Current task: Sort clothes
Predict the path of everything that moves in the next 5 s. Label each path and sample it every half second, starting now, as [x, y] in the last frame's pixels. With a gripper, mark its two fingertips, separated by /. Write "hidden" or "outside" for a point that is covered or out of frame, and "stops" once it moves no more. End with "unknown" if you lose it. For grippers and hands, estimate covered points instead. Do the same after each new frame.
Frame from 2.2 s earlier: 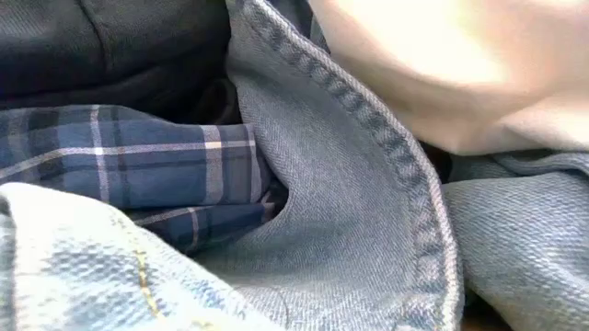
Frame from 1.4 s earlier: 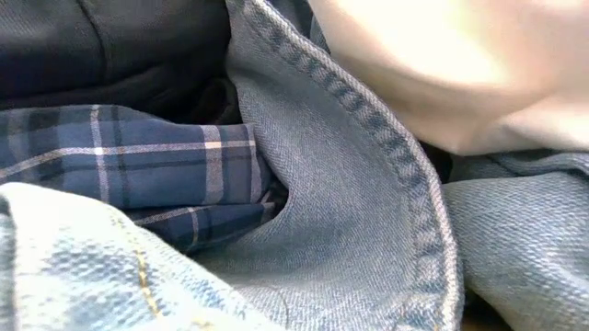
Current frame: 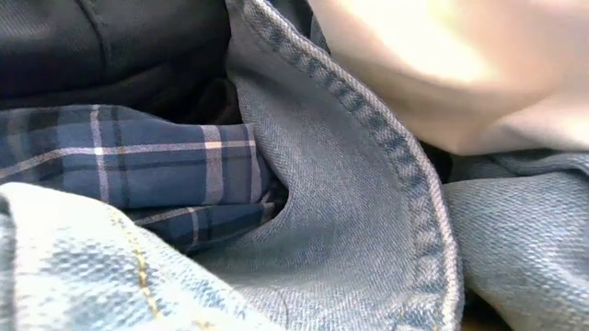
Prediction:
black seamed garment: [115, 57] [115, 57] [115, 57] [115, 57] [115, 57] [115, 57] [115, 57] [94, 68] [125, 56] [158, 51] hidden
blue plaid garment: [138, 165] [138, 165] [138, 165] [138, 165] [138, 165] [138, 165] [138, 165] [120, 177] [119, 162] [120, 156] [120, 156]

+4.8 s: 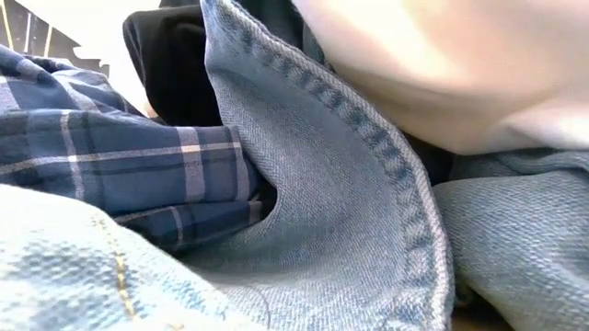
black soft garment: [189, 74] [189, 74] [189, 74] [189, 74] [189, 74] [189, 74] [189, 74] [190, 75] [187, 96] hidden hidden
black gripper: outside outside outside outside outside outside outside [175, 37]/[235, 41] [167, 84]/[221, 86] outside outside

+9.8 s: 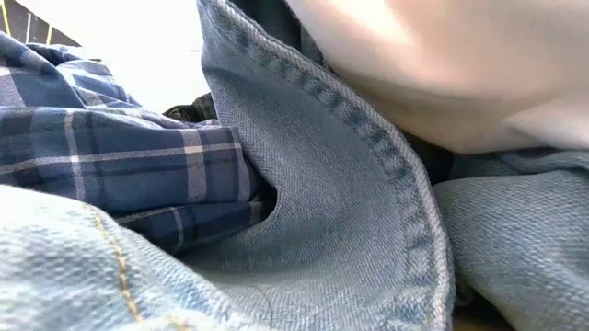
blue plaid garment: [120, 153] [120, 153] [120, 154] [110, 162] [103, 121] hidden hidden hidden hidden hidden hidden
black gripper: outside outside [74, 106]/[92, 97] [47, 152]/[84, 150] outside outside outside outside outside outside outside

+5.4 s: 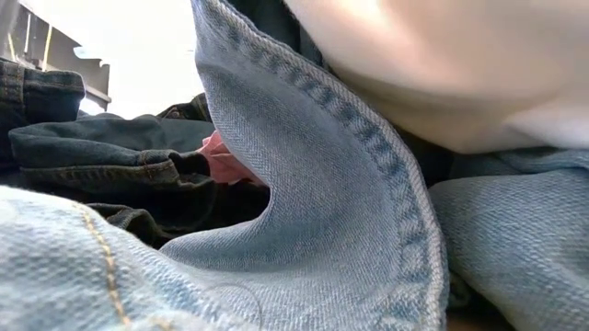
light blue jeans: [320, 216] [320, 216] [320, 216] [320, 216] [320, 216] [320, 216] [320, 216] [320, 216] [319, 216] [304, 211] [293, 210]
cream white garment: [462, 66] [462, 66] [462, 66] [462, 66] [462, 66] [462, 66] [462, 66] [462, 66] [459, 66] [419, 55] [391, 52]

